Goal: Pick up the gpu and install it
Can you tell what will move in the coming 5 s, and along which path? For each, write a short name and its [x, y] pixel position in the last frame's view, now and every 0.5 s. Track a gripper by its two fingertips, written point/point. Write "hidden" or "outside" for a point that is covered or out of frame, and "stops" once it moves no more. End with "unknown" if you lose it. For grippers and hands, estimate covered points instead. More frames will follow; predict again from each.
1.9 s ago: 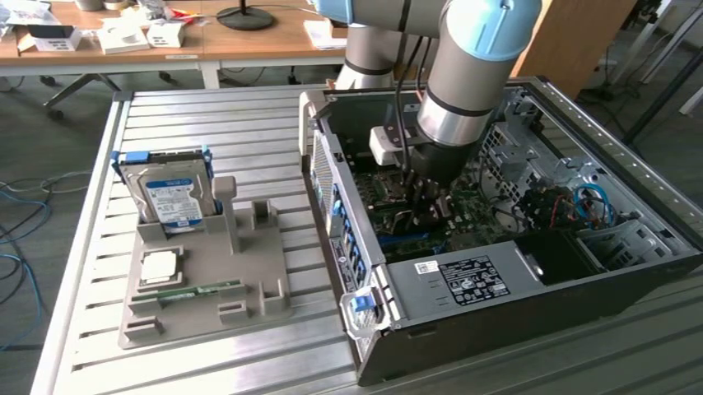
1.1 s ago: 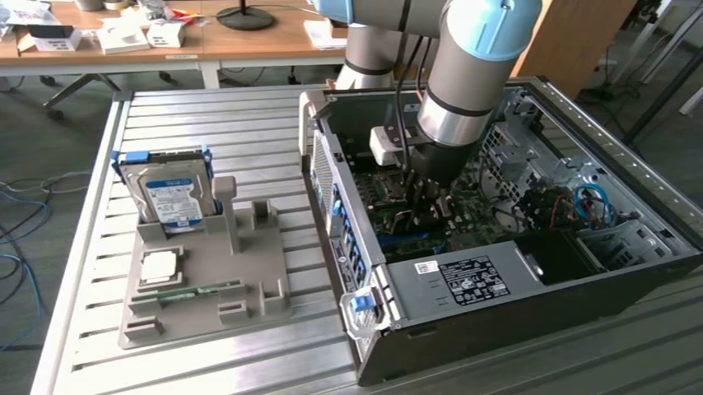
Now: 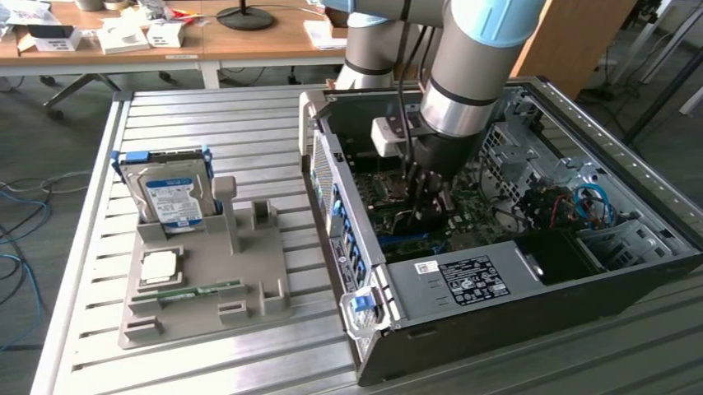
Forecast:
gripper: [405, 226]/[411, 238] [407, 221]/[412, 233] [409, 214]/[414, 227] [411, 207]/[417, 220] [413, 201]/[419, 214] [414, 199]/[419, 212] [415, 194]/[421, 207] [417, 188]/[423, 201] stops

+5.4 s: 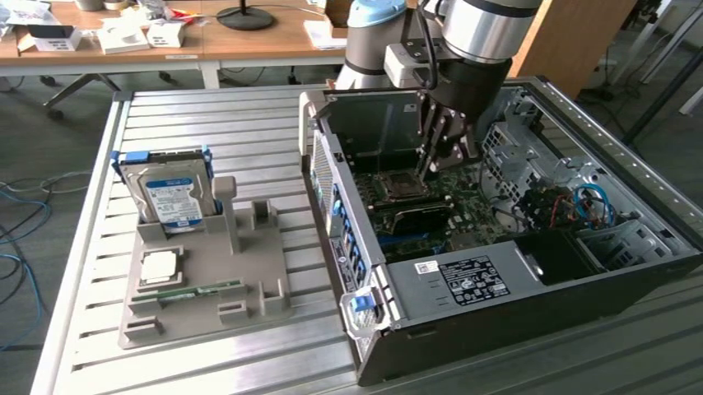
gripper: [418, 189]/[422, 197] [420, 193]/[420, 193] [420, 193]/[420, 193] [420, 193]/[420, 193] [419, 195]/[420, 196] [418, 199]/[418, 199] [417, 202]/[417, 202] [417, 204]/[417, 205] [416, 207]/[416, 207] [415, 210]/[415, 210] [414, 212]/[414, 212]

